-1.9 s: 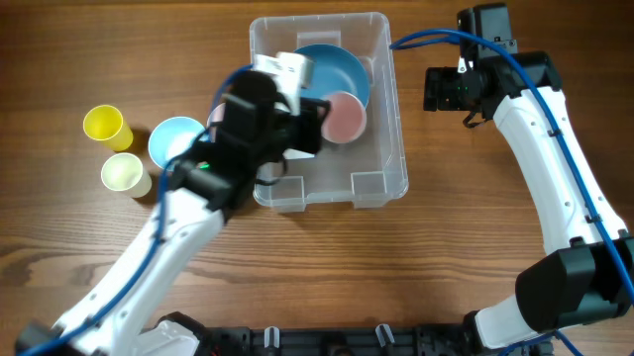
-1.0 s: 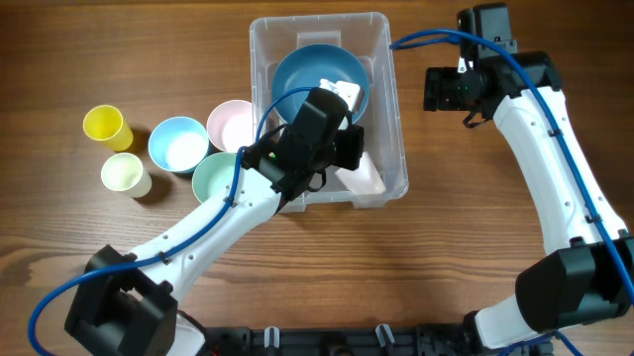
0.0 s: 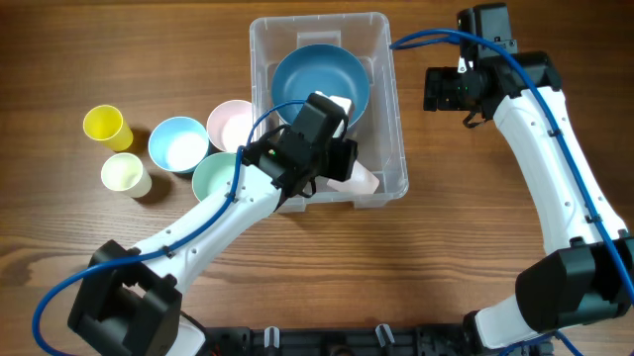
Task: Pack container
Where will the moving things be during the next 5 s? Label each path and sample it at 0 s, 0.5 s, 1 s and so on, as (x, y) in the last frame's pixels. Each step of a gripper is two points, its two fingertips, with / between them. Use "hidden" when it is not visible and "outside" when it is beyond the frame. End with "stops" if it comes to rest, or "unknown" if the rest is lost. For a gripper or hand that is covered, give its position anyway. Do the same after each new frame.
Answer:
pink cup: (354, 178) (354, 177) (355, 177) (357, 177) (359, 178) (359, 173) (354, 159) (354, 143) hidden hidden hidden
robot's left gripper: (333, 147)/(357, 154) (334, 161)/(354, 169) (336, 165)/(354, 172) (340, 169)/(354, 177) (345, 173)/(356, 178) (354, 174)/(357, 176) (354, 170)/(354, 170) (352, 155)/(352, 155) (365, 166)/(365, 166) (358, 168)/(358, 168) (333, 171)/(333, 171)

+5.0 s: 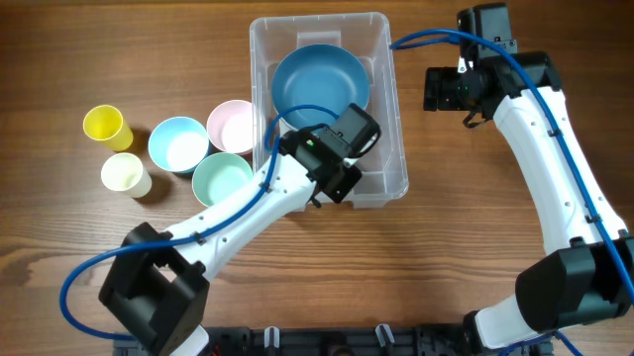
robot's left gripper: (333, 171)/(333, 171) (329, 174)/(329, 174) (335, 175)/(336, 175) (308, 183)/(308, 183) (299, 166)/(322, 184) (315, 150)/(337, 165) (303, 146)/(321, 153) (306, 148)/(322, 155) stops
robot's right gripper: (435, 93)/(490, 93) (435, 93)/(490, 93) (435, 93)/(490, 93) (435, 93)/(490, 93) (435, 93)/(490, 93) (435, 93)/(490, 93) (435, 93)/(490, 93) (435, 93)/(490, 93) (433, 78)/(488, 80) (515, 64)/(570, 79) (563, 72)/(613, 98)

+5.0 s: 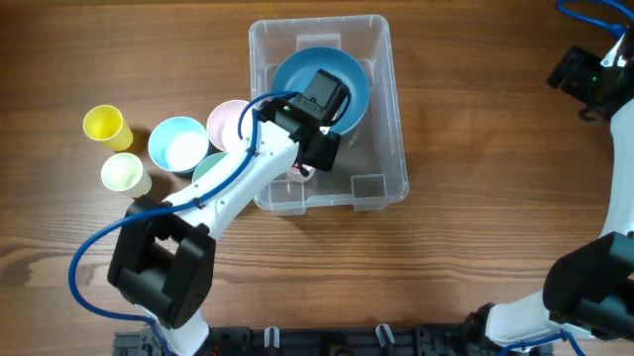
pink cup: (300, 164) (300, 164) (300, 164) (300, 164) hidden hidden hidden hidden hidden hidden (369, 159)
robot's left gripper: (306, 147)/(326, 154) (307, 153)/(322, 156) (317, 162)/(332, 165) (320, 161)/(320, 161) (360, 161)/(360, 161) (388, 167)/(388, 168) (386, 168)/(389, 171) (377, 165)/(390, 175) (369, 156)/(389, 171) (366, 141)/(390, 157) (258, 87)/(292, 89)

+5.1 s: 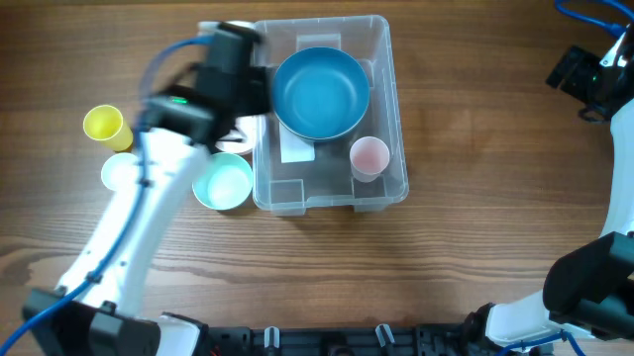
cream cup: (126, 175) (126, 175) (126, 175) (126, 174) (125, 171) (124, 168) (224, 159) (324, 151) (359, 133) (369, 148) (369, 155)
robot's left gripper: (213, 89)/(250, 83) (65, 164)/(88, 130) (89, 201)/(106, 170) (105, 205)/(120, 175) (120, 193)/(124, 185) (119, 186)/(119, 185) (251, 93)/(252, 93) (350, 144)/(351, 144) (341, 125)/(341, 125) (354, 138)/(354, 138) (354, 142)/(354, 142)

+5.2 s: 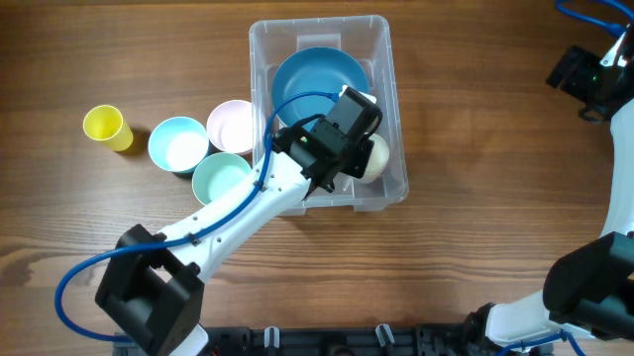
yellow cup: (108, 128) (108, 128) (108, 128) (108, 128) (109, 128) (111, 128) (213, 113) (358, 110) (370, 140) (369, 152) (369, 151)
robot's left gripper: (347, 143)/(359, 147) (324, 117)/(350, 125) (105, 104)/(134, 84) (70, 149)/(85, 121) (97, 158)/(108, 138) (102, 148)/(103, 148) (145, 52)/(145, 52) (340, 111)/(340, 111) (351, 145)/(356, 146) (243, 97)/(275, 94) (94, 130)/(118, 109)

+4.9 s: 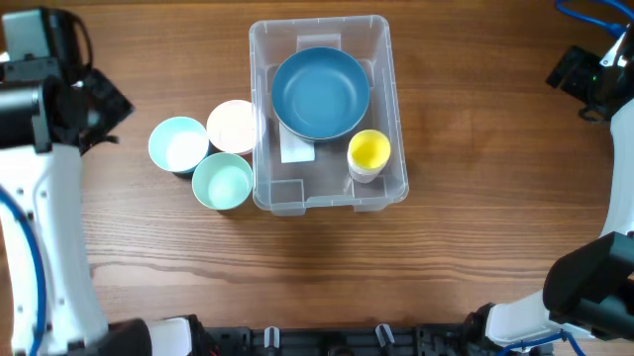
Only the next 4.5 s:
small light blue bowl: (178, 144) (178, 144) (178, 144) (178, 144) (178, 144) (162, 126) (199, 123) (298, 144) (311, 169) (310, 170)
robot's left gripper: (89, 125)/(116, 103) (151, 176)/(171, 158) (158, 172)/(176, 155) (163, 174)/(181, 157) (167, 170)/(179, 158) (155, 167)/(155, 167) (171, 117)/(171, 117) (277, 156)/(277, 155) (249, 155)/(282, 146) (188, 130)/(215, 113)

